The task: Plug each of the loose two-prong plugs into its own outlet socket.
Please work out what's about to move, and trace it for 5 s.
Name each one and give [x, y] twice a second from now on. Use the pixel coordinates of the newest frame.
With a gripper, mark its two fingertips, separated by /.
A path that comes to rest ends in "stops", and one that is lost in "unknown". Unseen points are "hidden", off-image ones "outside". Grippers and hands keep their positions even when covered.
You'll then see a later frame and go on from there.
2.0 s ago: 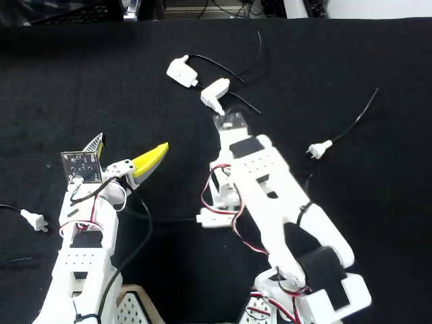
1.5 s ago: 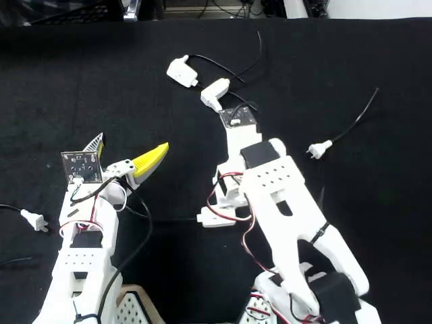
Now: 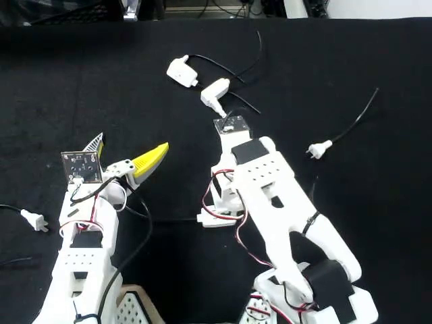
left gripper: [103, 133]/[168, 143] [103, 133]/[168, 143] [103, 133]/[168, 143] [104, 133]/[169, 143] [105, 133]/[170, 144] [105, 133]/[170, 143] [105, 133]/[170, 144] [99, 135]/[163, 143] [84, 144]/[141, 143] [69, 161]/[107, 148] [57, 174]/[80, 153]
right gripper: [218, 209]/[232, 207] [218, 210]/[232, 208] [218, 211]/[232, 209] [216, 211]/[234, 209] [214, 212]/[236, 209] [212, 208]/[236, 199] [211, 211]/[231, 191] [213, 220]/[221, 191] [213, 223]/[218, 194] [214, 226]/[215, 197] [215, 229]/[213, 200]

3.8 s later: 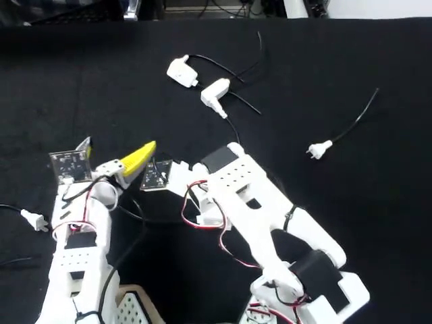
white outlet socket with black cord: [215, 218] [215, 218] [215, 218] [215, 219] [215, 220] [213, 220] hidden hidden hidden hidden [209, 115]
left gripper: [90, 137]/[155, 141] [75, 154]/[121, 146] [60, 171]/[87, 151] [57, 174]/[80, 153] stops
right gripper: [213, 222]/[219, 192] [214, 225]/[216, 195] [214, 228]/[214, 199] [216, 229]/[213, 205] [215, 229]/[213, 210] [213, 214]/[212, 195] [210, 175]/[213, 157] [208, 137]/[215, 119] [219, 114]/[229, 97] [251, 116]/[265, 97] [284, 118]/[300, 97]

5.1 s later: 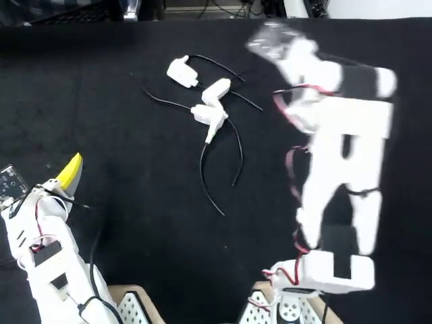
left gripper: [57, 174]/[79, 153] [42, 187]/[68, 167] [20, 200]/[44, 180] outside outside outside outside outside outside outside outside
right gripper: [290, 118]/[307, 97] [330, 179]/[347, 161] [349, 233]/[366, 219] [324, 243]/[337, 234] [323, 243]/[335, 236] stops

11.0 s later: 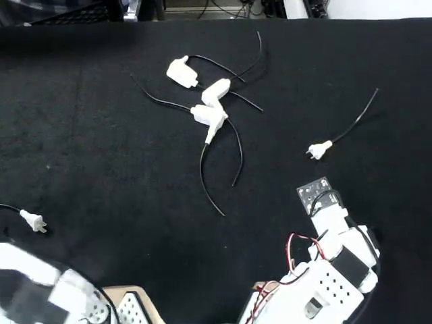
white outlet socket with black cord: hidden hidden [144, 192] [162, 194] [167, 171] [160, 162] stops
left gripper: outside [108, 186]/[128, 190] [136, 179]/[154, 188] [163, 180]/[179, 191] [155, 170]/[185, 201] [57, 159]/[102, 160] [22, 223]/[55, 220] [3, 267]/[26, 258] [0, 282]/[11, 268] [0, 282]/[8, 266] [0, 280]/[12, 263]
right gripper: [323, 242]/[334, 236] [323, 242]/[334, 236] [324, 242]/[335, 236] [324, 242]/[335, 236] [324, 242]/[335, 236] [324, 242]/[335, 236] [288, 228]/[301, 214] [240, 221]/[252, 199] [192, 204]/[202, 178] [170, 192]/[176, 164] [165, 189]/[162, 159]

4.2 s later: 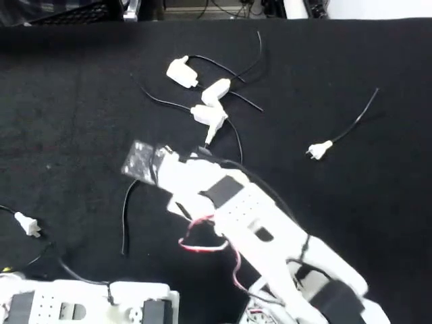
left gripper: [0, 283]/[5, 269] [0, 281]/[10, 265] [0, 280]/[12, 263] [0, 280]/[12, 263] [0, 280]/[12, 263] [0, 280]/[12, 263] [0, 280]/[12, 263] [4, 268]/[19, 253] [22, 209]/[51, 205] [44, 179]/[79, 157] [83, 158]/[121, 148]
right gripper: [175, 194]/[185, 167] [167, 191]/[170, 161] [168, 187]/[160, 159] [166, 179]/[152, 156] [156, 177]/[146, 159] [136, 173]/[130, 155] [96, 165]/[93, 145] [53, 166]/[55, 143] [64, 137]/[70, 111] [88, 113]/[102, 87] [95, 103]/[109, 78]

